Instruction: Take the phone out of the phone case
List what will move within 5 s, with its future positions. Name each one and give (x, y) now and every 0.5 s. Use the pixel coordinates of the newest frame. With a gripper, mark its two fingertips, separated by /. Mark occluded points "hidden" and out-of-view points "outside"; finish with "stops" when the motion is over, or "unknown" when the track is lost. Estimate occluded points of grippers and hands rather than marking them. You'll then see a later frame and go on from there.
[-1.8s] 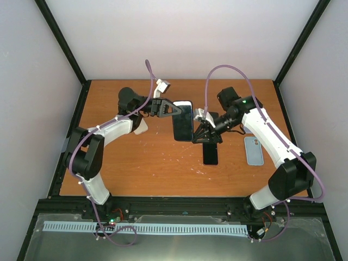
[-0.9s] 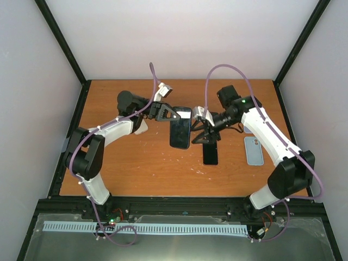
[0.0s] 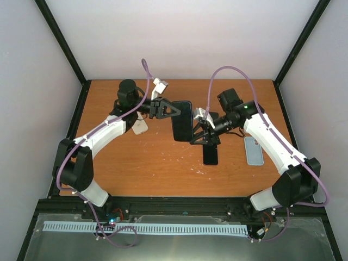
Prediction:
black smartphone: (182, 121) (178, 129) (174, 127) (176, 120) (180, 117) (183, 118) (184, 126) (182, 144) (178, 161) (181, 160) (182, 160)
black phone case: (182, 121) (178, 129) (174, 127) (176, 120) (180, 117) (183, 118) (183, 126) (182, 143) (185, 142) (192, 132) (219, 121)
robot's left gripper: (181, 112)/(181, 113) (178, 120)/(177, 120) (175, 118)/(175, 119) (175, 111)/(175, 111) (181, 107)/(180, 108) (182, 109)/(182, 110) (183, 116)/(183, 117) (174, 122)/(180, 121) (163, 127)/(172, 127) (166, 138)/(174, 140) (170, 131)/(178, 134)
robot's right gripper: (190, 143)/(189, 137) (185, 150)/(184, 146) (182, 144)/(182, 141) (185, 129)/(186, 125) (185, 121)/(187, 115) (186, 115)/(187, 112) (186, 127)/(186, 126) (184, 142)/(184, 142) (187, 143)/(188, 143) (194, 134)/(195, 134) (220, 123)/(221, 123)

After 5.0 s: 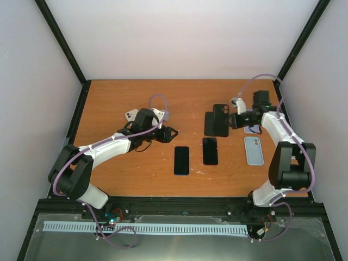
black phone case: (221, 120) (261, 118) (269, 117) (267, 118) (265, 119) stops
robot's left gripper: (170, 131)/(178, 133) (174, 133)/(181, 136) (174, 131)/(181, 134) (174, 131)/(181, 134) (174, 134)/(181, 136) (164, 132)/(174, 134) (165, 140)/(177, 143) (172, 155)/(191, 159) (174, 154)/(194, 156) (172, 158)/(190, 160) (176, 154)/(191, 156)
robot's right gripper: (224, 122)/(225, 122) (263, 120)/(265, 120) (274, 116)/(275, 116) (268, 120)/(269, 120) (263, 122)/(267, 122) (262, 119)/(273, 121) (250, 116)/(267, 116) (236, 117)/(252, 116) (234, 117)/(248, 116) stops

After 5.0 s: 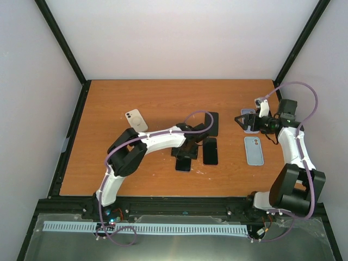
black smartphone: (184, 157) (188, 125) (192, 124) stops
phone in cream-pink case: (136, 121) (136, 121) (136, 121) (136, 121) (136, 121) (136, 121) (136, 121) (136, 121) (139, 120) (171, 111) (181, 110)
robot's left gripper: (177, 153)/(191, 155) (180, 119)/(194, 120) (186, 120)/(199, 123) (176, 112)/(195, 115) (133, 116)/(150, 111) (127, 121)/(144, 116) (127, 124)/(142, 118) (129, 124)/(143, 119) (132, 123)/(145, 118) (167, 110)/(179, 109) (180, 107)/(186, 110)
robot's right gripper: (236, 119)/(248, 118) (236, 119)/(247, 119) (236, 120)/(247, 121) (235, 121)/(247, 121) (235, 120)/(246, 121) (234, 121)/(245, 121) (234, 121)/(244, 121) (234, 122)/(244, 122) (235, 124)/(246, 124) (221, 119)/(230, 115) (196, 124)/(199, 116)

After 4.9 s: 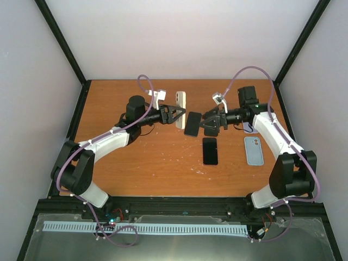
phone in cream-pink case: (181, 110) (186, 106) (187, 108) (187, 112) (187, 116) (187, 120) (187, 124) (187, 128) (187, 132) (187, 136) (186, 140)
robot's left gripper: (178, 109)/(185, 111) (186, 103)/(188, 104) (188, 104)/(189, 105) (186, 100)/(192, 100) (161, 110)/(172, 110) (186, 108)/(195, 110) (202, 110)/(207, 110) (207, 110)/(208, 110) (178, 111)/(179, 111) (180, 129)/(181, 130) (183, 130)/(183, 131)
robot's right gripper: (199, 125)/(202, 117) (185, 119)/(187, 112) (185, 118)/(187, 114) (188, 124)/(192, 119) (197, 134)/(205, 126) (204, 132)/(214, 123) (206, 132)/(218, 123) (207, 132)/(220, 122) (204, 134)/(214, 119) (194, 147)/(195, 137) (191, 143)/(191, 141)

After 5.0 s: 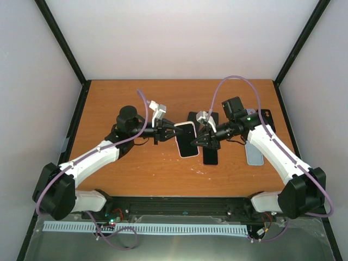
phone in cream-pink case: (186, 140) (185, 140) (184, 139) (183, 139) (182, 139) (183, 138) (181, 138) (180, 138) (179, 137) (179, 135) (180, 134)
robot's right gripper: (191, 143)/(191, 141) (191, 142)/(191, 140) (190, 145)/(191, 137) (195, 156)/(194, 146) (191, 159)/(190, 152) (191, 158)/(191, 152) (190, 156)/(189, 151) (189, 157)/(188, 150) (188, 156)/(187, 150) (188, 153)/(187, 148) (190, 154)/(188, 146)

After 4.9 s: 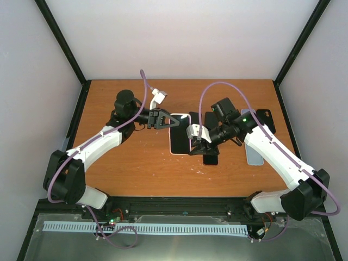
phone in cream-pink case: (180, 134) (182, 133) (183, 133) (185, 129) (188, 126) (190, 132) (194, 134) (197, 133) (198, 134) stops
robot's left gripper: (180, 124)/(180, 125) (183, 127)/(182, 127) (184, 124)/(184, 124) (185, 120)/(185, 120) (186, 118)/(186, 118) (190, 127)/(190, 128) (182, 114)/(187, 114) (179, 126)/(188, 128) (184, 137)/(202, 144) (186, 142)/(202, 150) (186, 139)/(203, 147)
robot's right gripper: (190, 153)/(188, 146) (191, 156)/(189, 147) (193, 149)/(192, 142) (194, 132)/(195, 126) (193, 124)/(194, 121) (195, 135)/(196, 135) (203, 133)/(203, 133) (207, 129)/(207, 129) (200, 138)/(201, 138) stops

